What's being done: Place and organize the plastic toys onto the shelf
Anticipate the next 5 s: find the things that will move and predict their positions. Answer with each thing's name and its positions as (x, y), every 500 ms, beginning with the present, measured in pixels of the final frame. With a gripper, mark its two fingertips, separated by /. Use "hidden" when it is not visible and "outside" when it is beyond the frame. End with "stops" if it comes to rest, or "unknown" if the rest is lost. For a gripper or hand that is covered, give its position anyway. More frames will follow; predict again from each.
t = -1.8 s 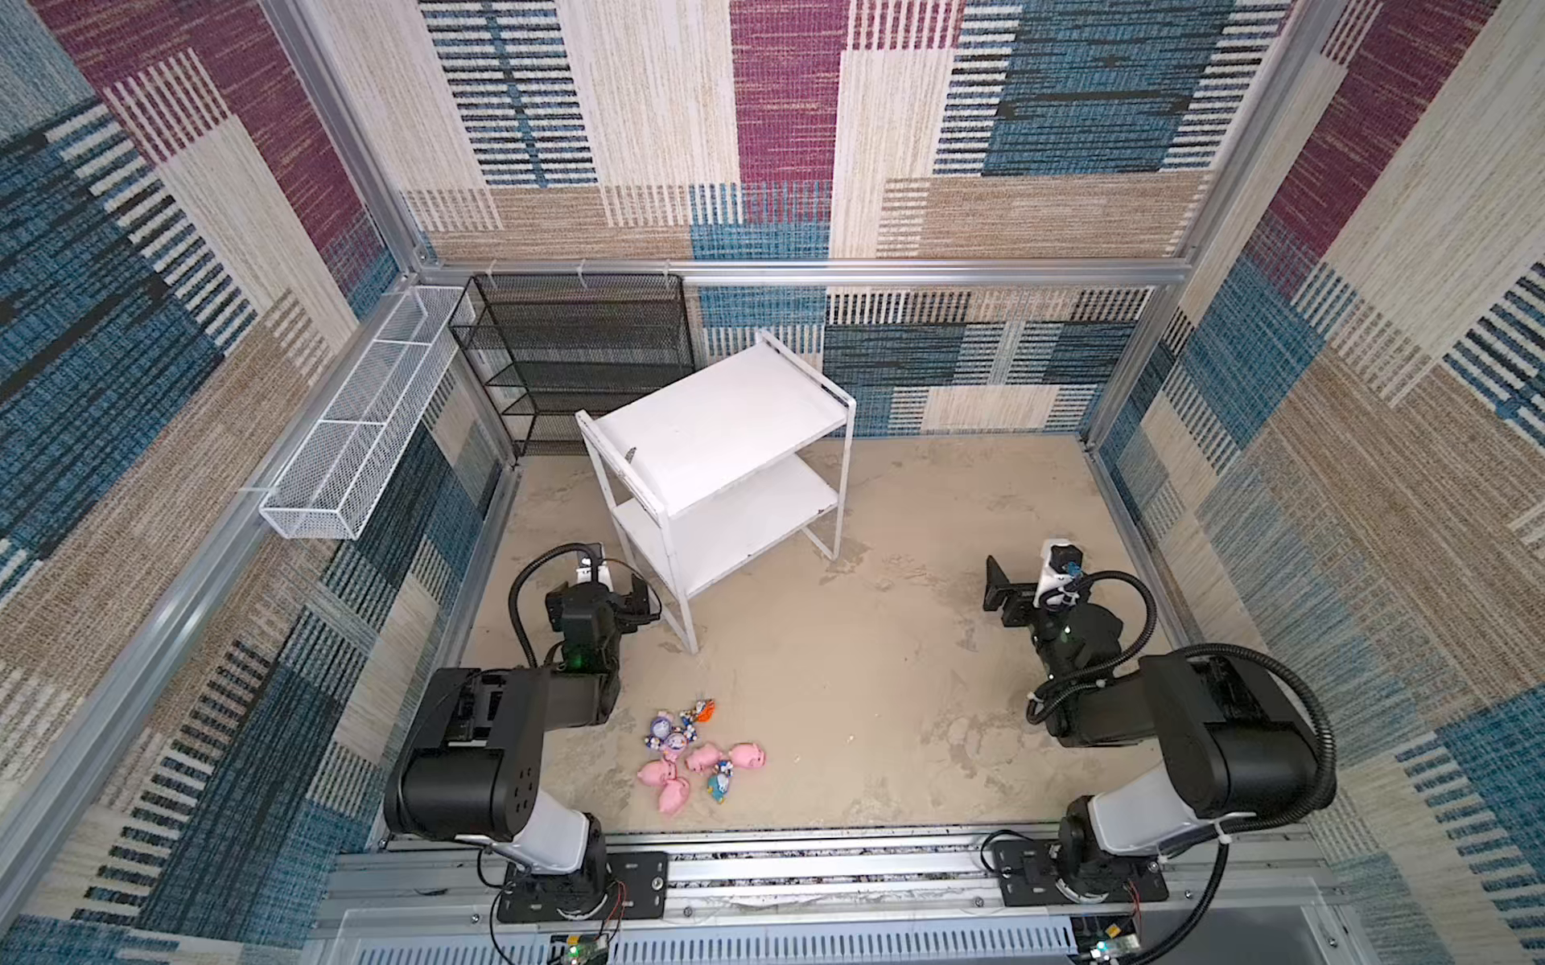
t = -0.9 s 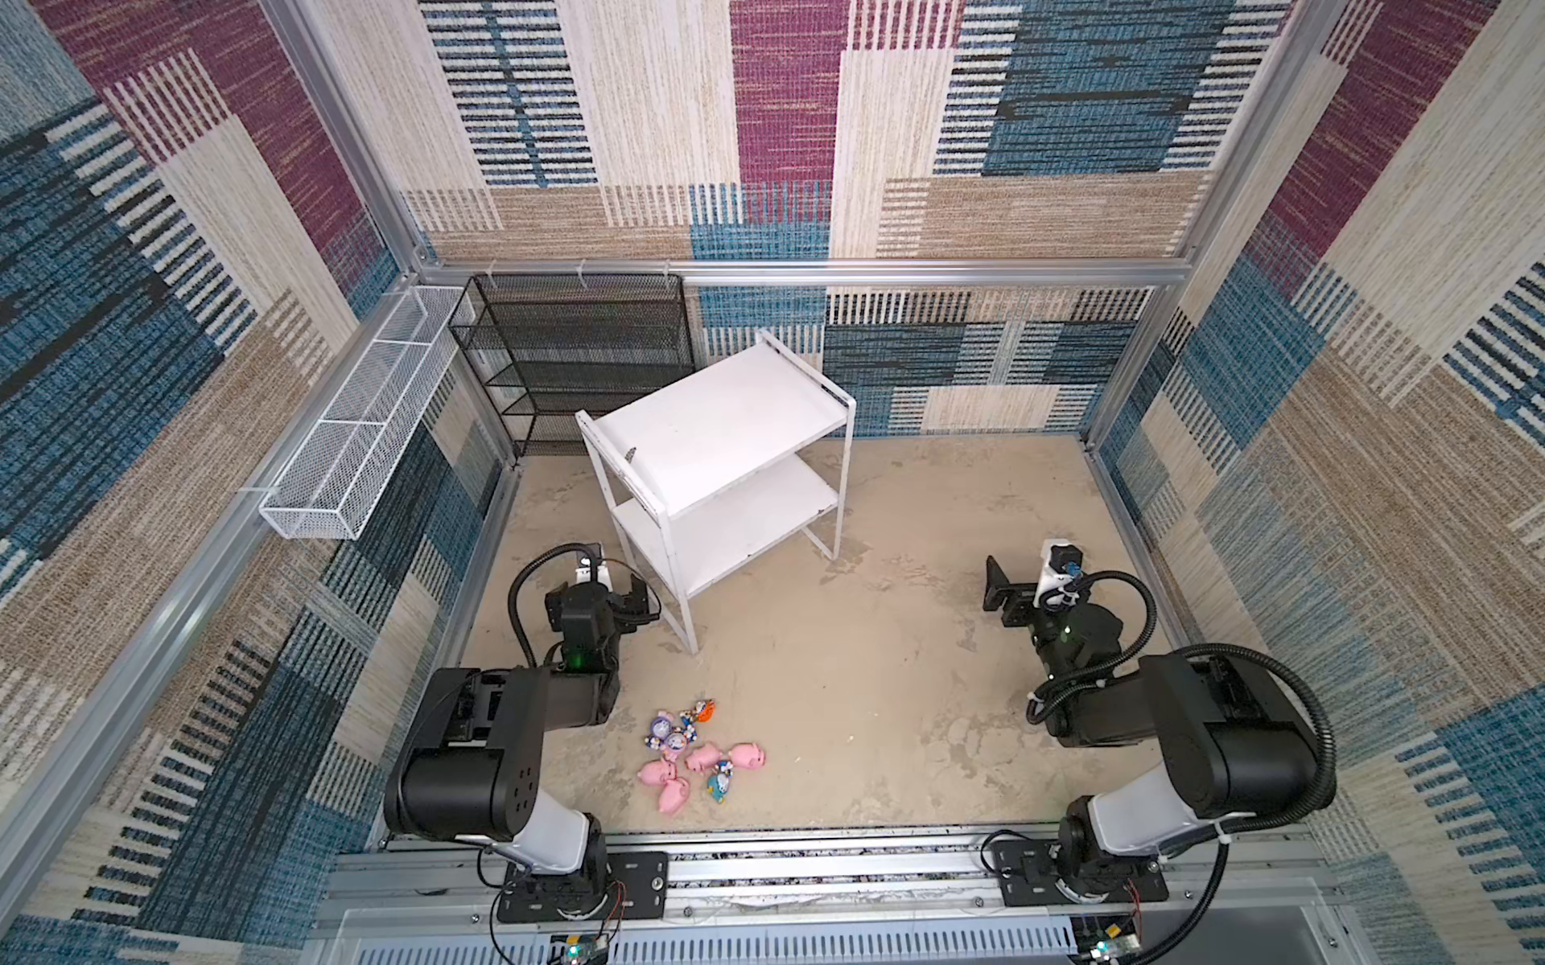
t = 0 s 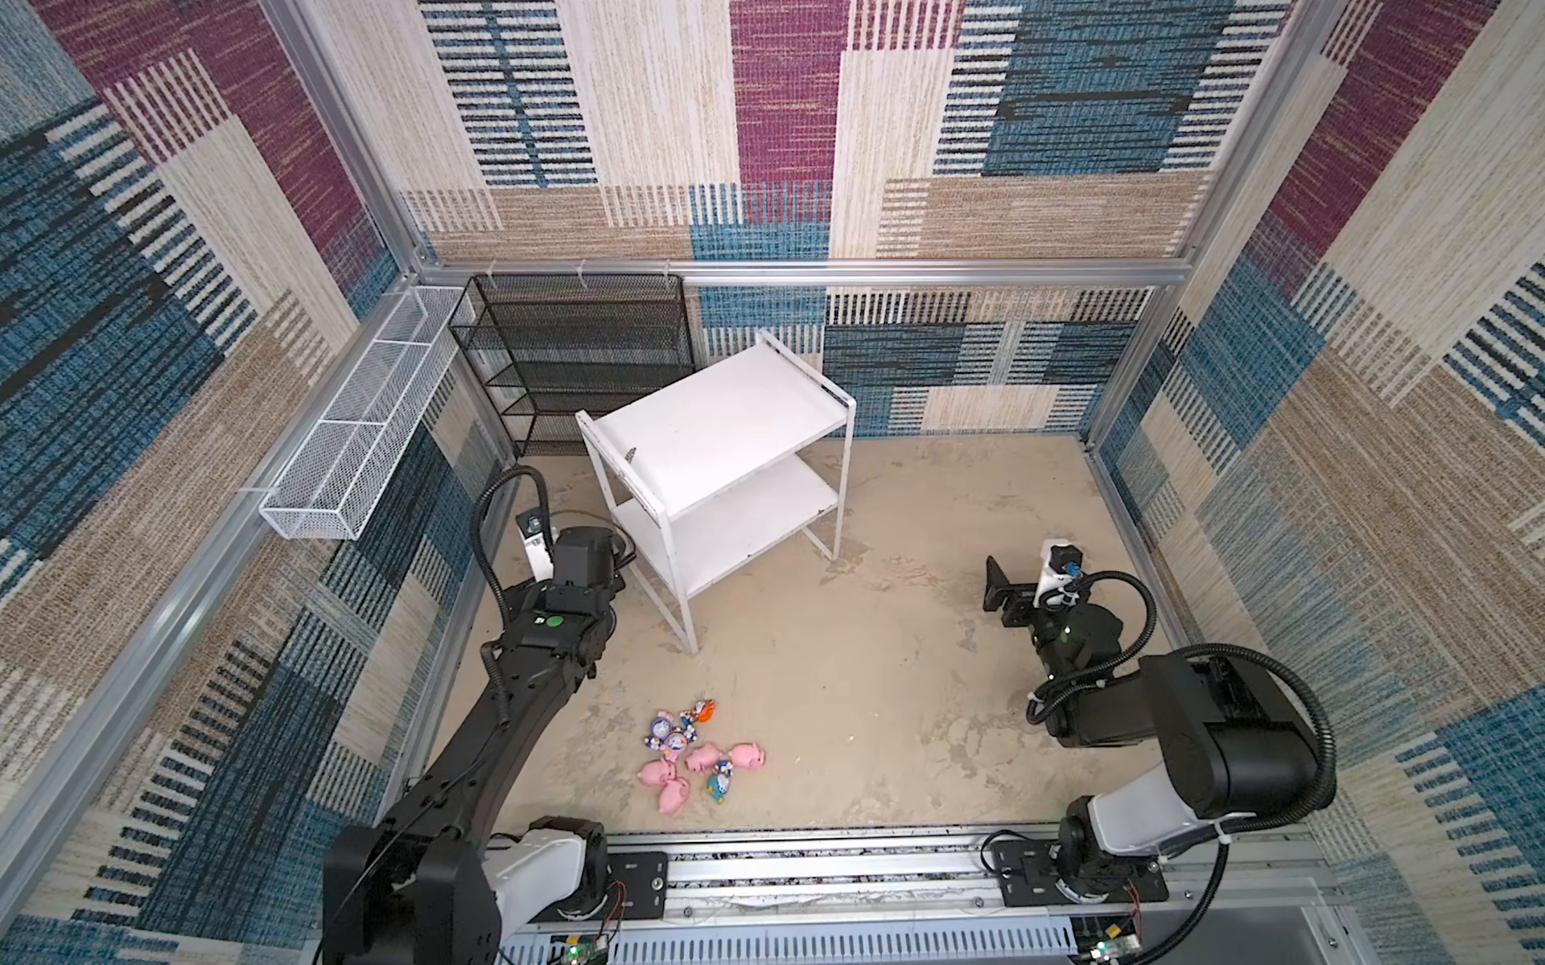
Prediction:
pink toy pig: (746, 755) (746, 755) (746, 755) (746, 755) (746, 755) (746, 755) (746, 755) (746, 755) (746, 755) (743, 728) (737, 628)
robot's left gripper: (519, 590)/(584, 558) (530, 656)/(600, 620) (574, 670)/(643, 644) (610, 664)/(675, 650) (653, 670)/(712, 675) (641, 695)/(701, 707) (643, 696)/(703, 707) (642, 695)/(702, 703) (639, 694)/(700, 701) (639, 695)/(701, 701) (618, 685)/(685, 685)
robot's right gripper: (992, 559)/(1053, 557) (974, 529)/(1035, 521) (840, 611)/(888, 574) (780, 763)/(798, 699) (761, 783)/(772, 719) (749, 782)/(756, 731) (750, 772)/(755, 739) (762, 771)/(766, 746) (752, 772)/(756, 738) (750, 759)/(752, 737) (739, 629)/(750, 612)

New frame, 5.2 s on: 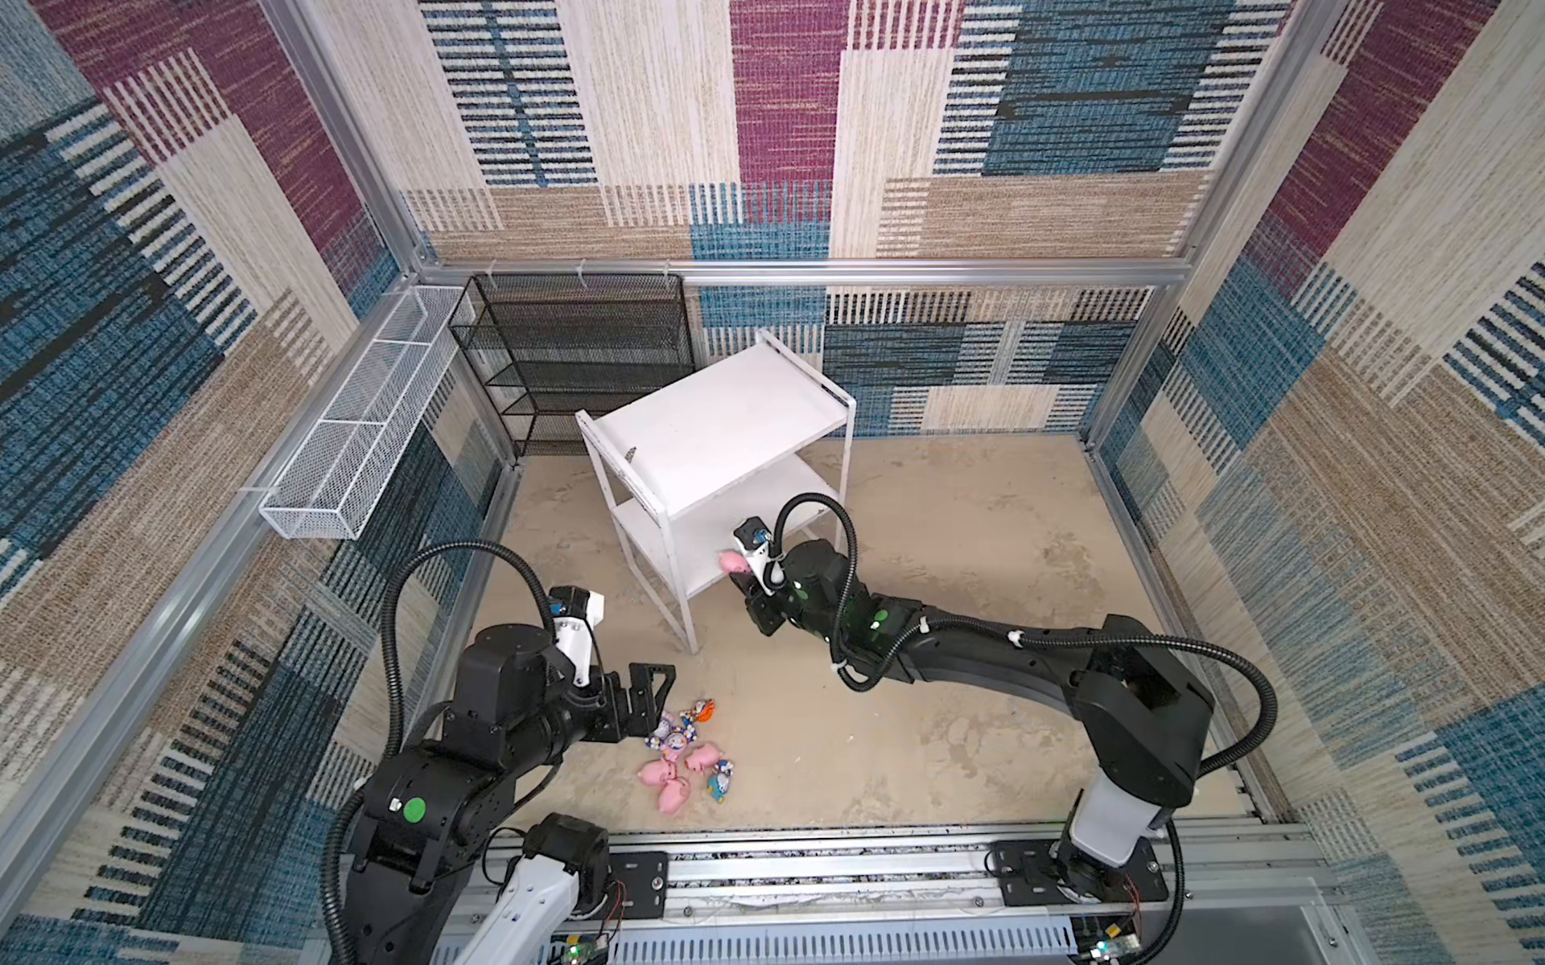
robot's left gripper: (607, 672)/(674, 673) (607, 660)/(674, 661) (605, 650)/(673, 650) (606, 650)/(673, 650) (603, 649)/(671, 650) (601, 649)/(669, 650) (603, 649)/(671, 649) (602, 649)/(670, 650) (601, 649)/(669, 650) (600, 649)/(668, 650) (609, 635)/(677, 641)
robot's right gripper: (732, 576)/(747, 563) (720, 548)/(737, 538) (712, 561)/(730, 550) (706, 567)/(733, 551) (730, 564)/(760, 547) (740, 540)/(770, 523) (763, 637)/(789, 608) (728, 735)/(743, 697) (704, 772)/(715, 732) (700, 773)/(708, 742) (710, 757)/(716, 737)

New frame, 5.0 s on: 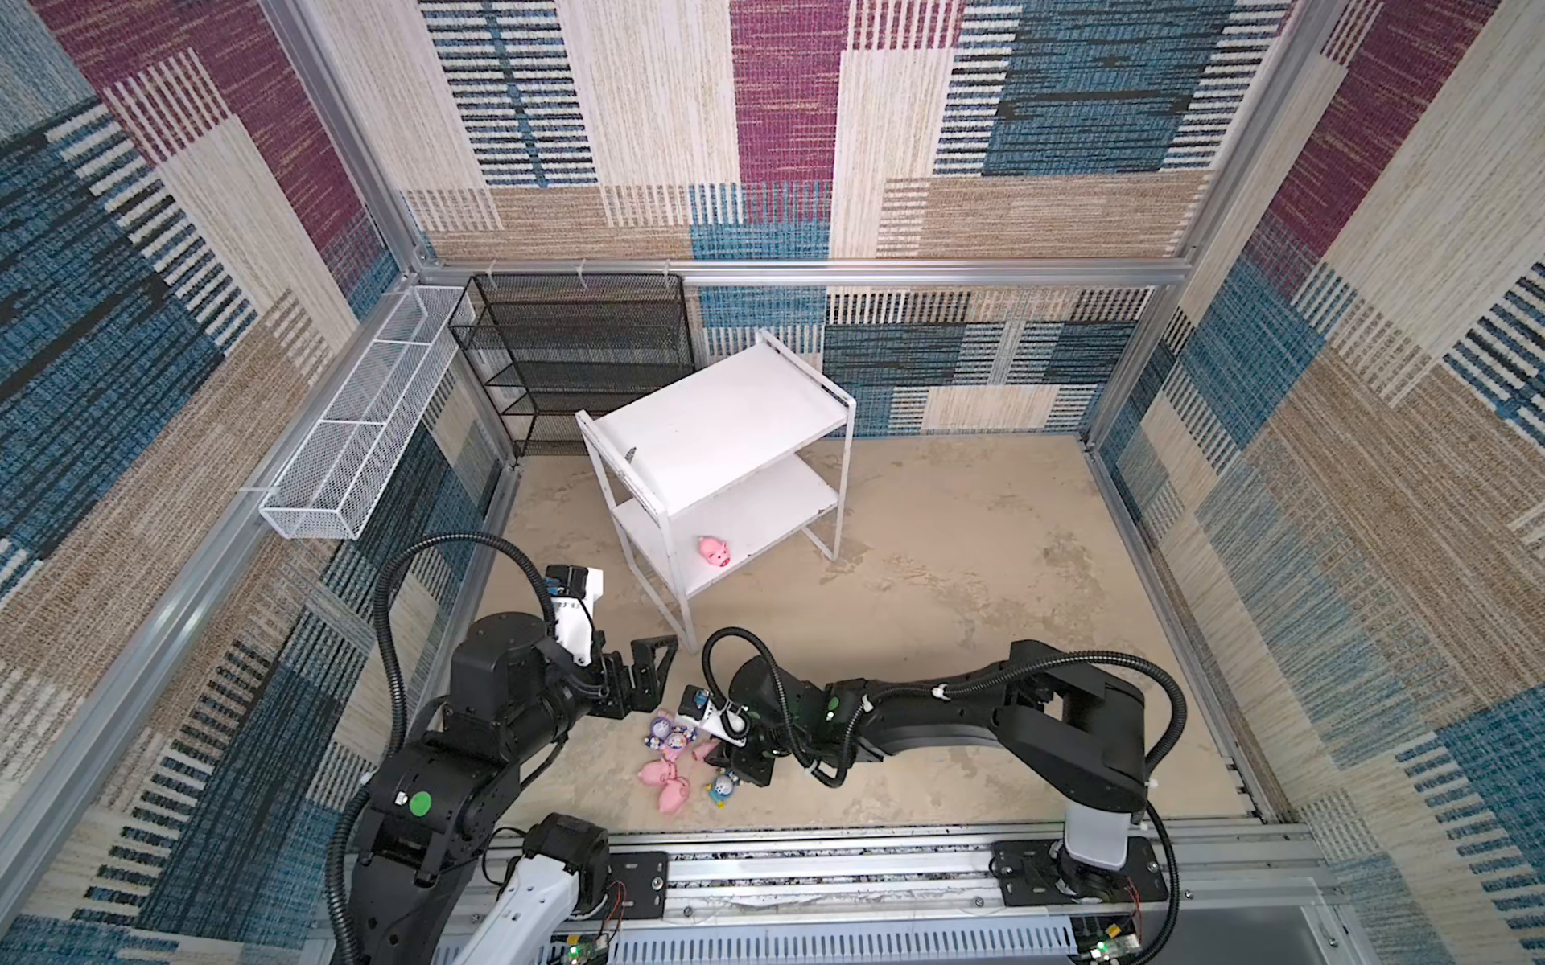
pink toy pig: (707, 750) (760, 705) (808, 684) (824, 712) (826, 719) (826, 719) (823, 718) (816, 717) (810, 715) (806, 714) hidden
robot's left gripper: (607, 637)/(676, 642) (631, 652)/(697, 665) (679, 690)/(743, 725) (674, 699)/(740, 744) (687, 698)/(749, 750) (681, 690)/(742, 745) (701, 698)/(754, 765) stops
robot's right gripper: (709, 759)/(714, 739) (764, 717)/(772, 699) (810, 692)/(820, 677) (821, 721)/(832, 708) (820, 736)/(836, 722) (823, 724)/(849, 703) (845, 730)/(861, 720) (822, 705)/(837, 696) (814, 689)/(829, 679) (793, 738)/(823, 715) (772, 726)/(803, 706)

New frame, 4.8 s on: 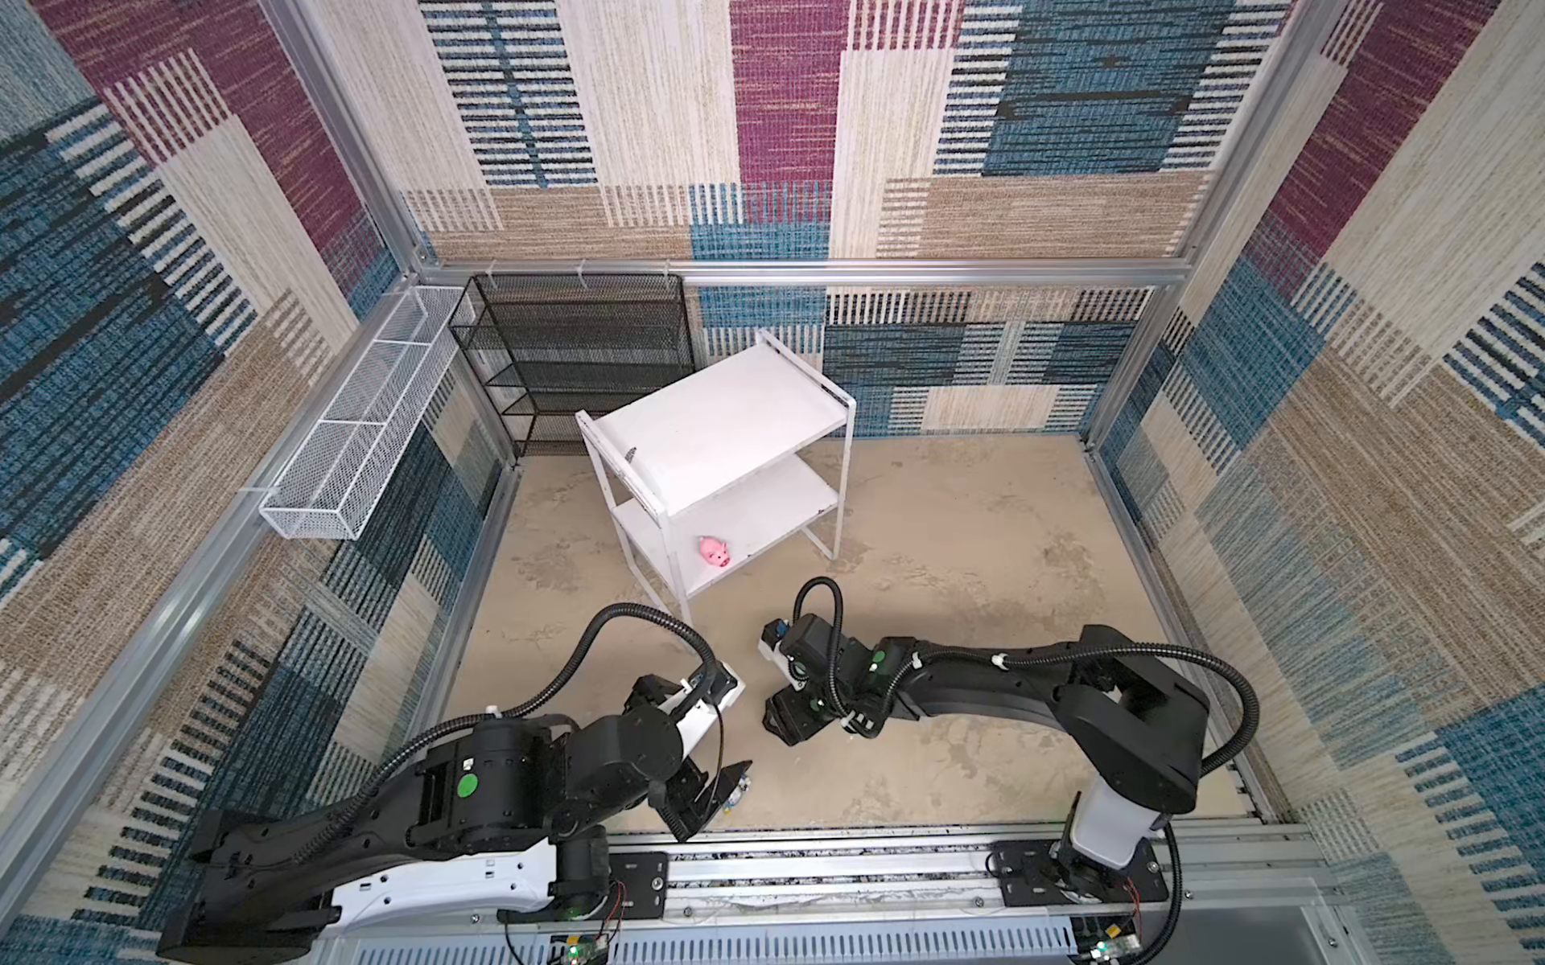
pink toy pig: hidden hidden (797, 712) hidden hidden (789, 596) (771, 557) (755, 530) stops
robot's left gripper: (694, 698)/(747, 765) (695, 698)/(748, 766) (693, 696)/(747, 763) (694, 696)/(747, 763) (694, 696)/(747, 762) (690, 690)/(745, 755) (661, 671)/(724, 727) (646, 655)/(714, 705) (644, 643)/(714, 692) stops
robot's right gripper: (766, 725)/(798, 704) (782, 735)/(811, 714) (784, 713)/(801, 699) (784, 727)/(810, 703) (780, 720)/(797, 705) (774, 655)/(790, 642) (766, 560)/(783, 546) (744, 534)/(761, 522) stops

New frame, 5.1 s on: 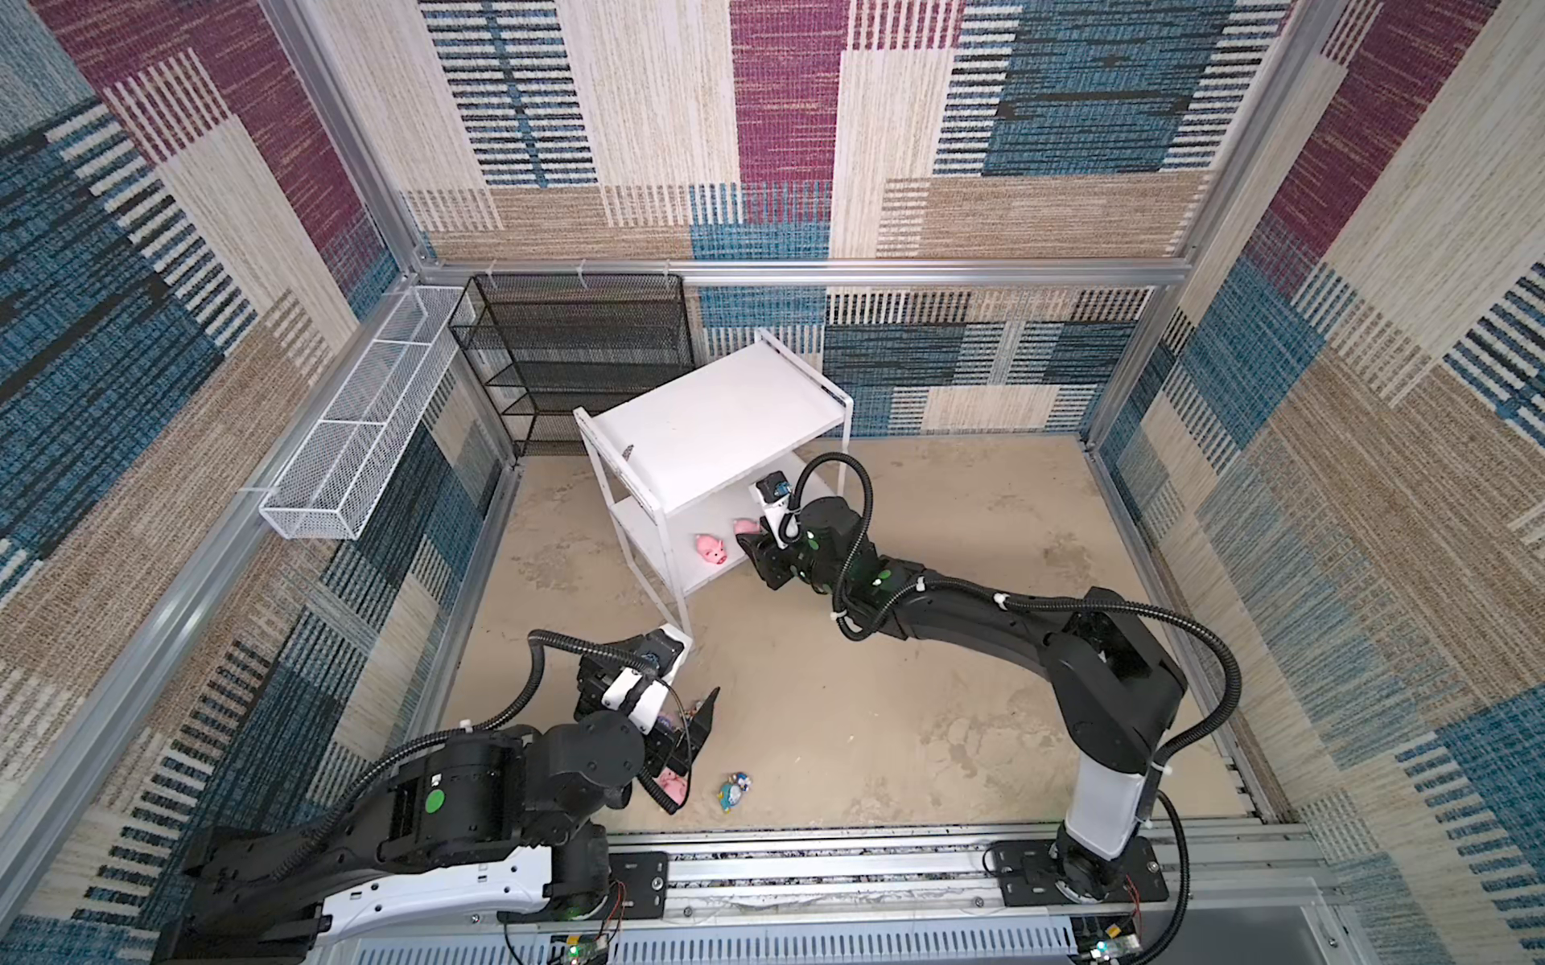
robot's left gripper: (646, 642)/(716, 691) (646, 642)/(716, 692) (646, 642)/(716, 692) (646, 642)/(716, 692) (645, 642)/(715, 692) (645, 642)/(715, 692) (644, 642)/(715, 692) (643, 642)/(713, 692) (635, 644)/(706, 692) (612, 642)/(685, 687) (609, 642)/(681, 687)
robot's right gripper: (739, 536)/(762, 521) (747, 538)/(776, 518) (788, 573)/(833, 544) (774, 548)/(820, 524) (766, 545)/(811, 521) (762, 545)/(806, 521) (760, 545)/(804, 520) (768, 608)/(814, 572) (717, 747)/(736, 705) (662, 801)/(683, 753) (652, 815)/(680, 766)

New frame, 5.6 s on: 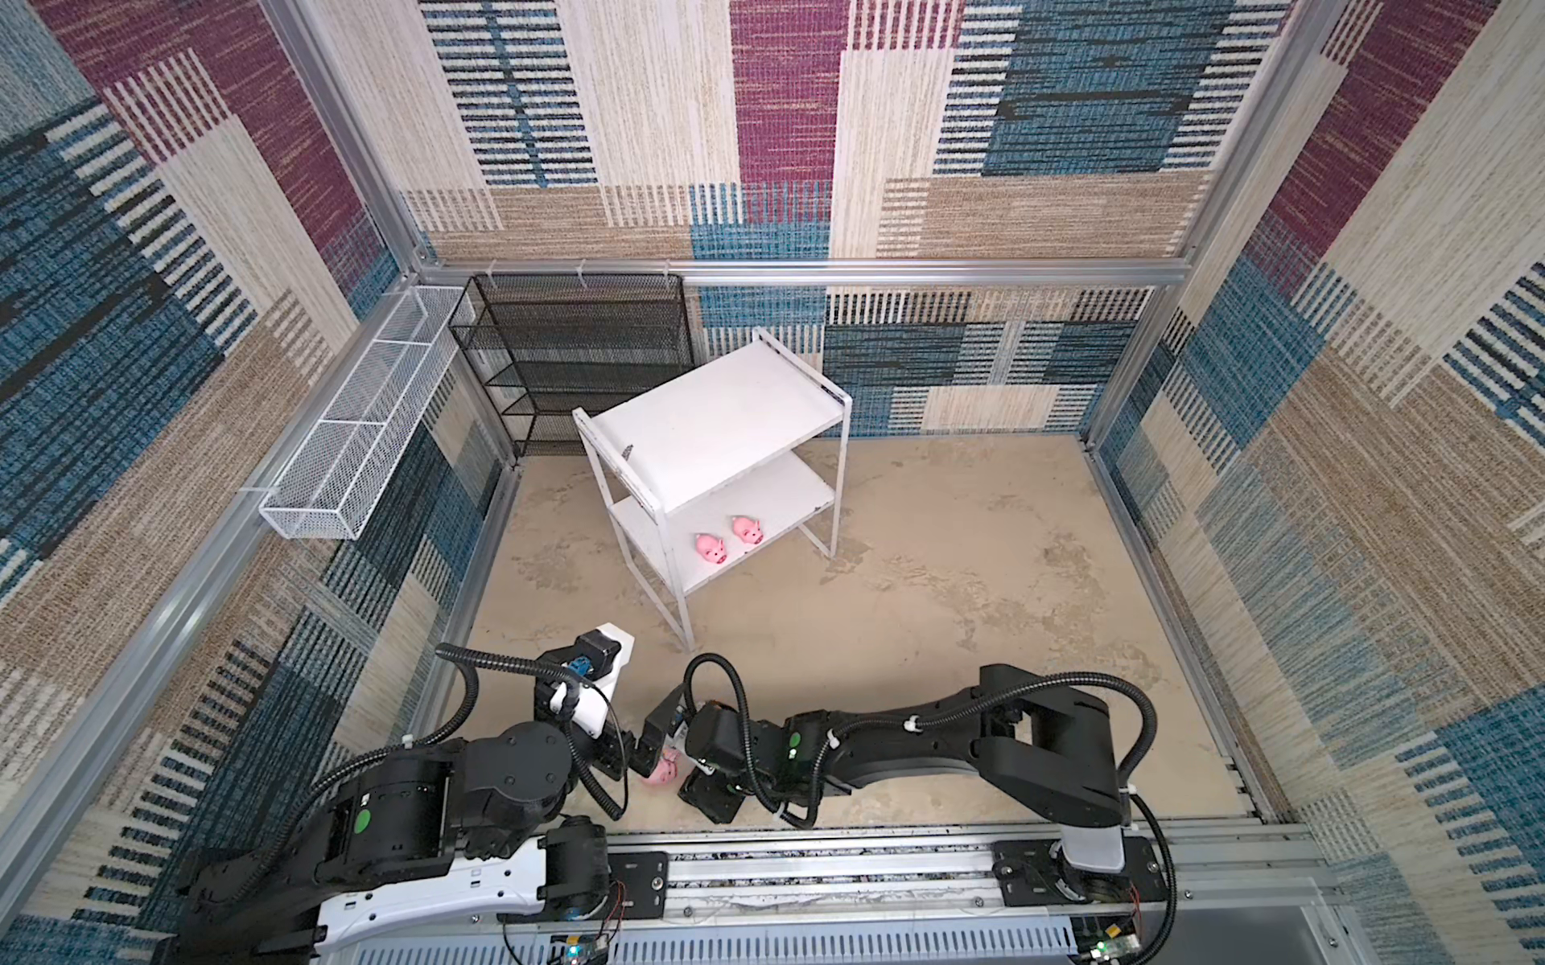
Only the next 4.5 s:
robot's left gripper: (610, 642)/(682, 687) (616, 643)/(688, 688) (618, 643)/(690, 689) (618, 643)/(690, 689) (618, 643)/(690, 689) (644, 647)/(713, 699) (678, 665)/(739, 724) stops
robot's right gripper: (683, 792)/(705, 759) (770, 707)/(796, 693) (800, 692)/(837, 680) (826, 675)/(849, 665) (803, 725)/(822, 709) (794, 739)/(820, 713) (775, 747)/(802, 718) (778, 728)/(798, 708) (779, 713)/(802, 691) (774, 743)/(801, 715)

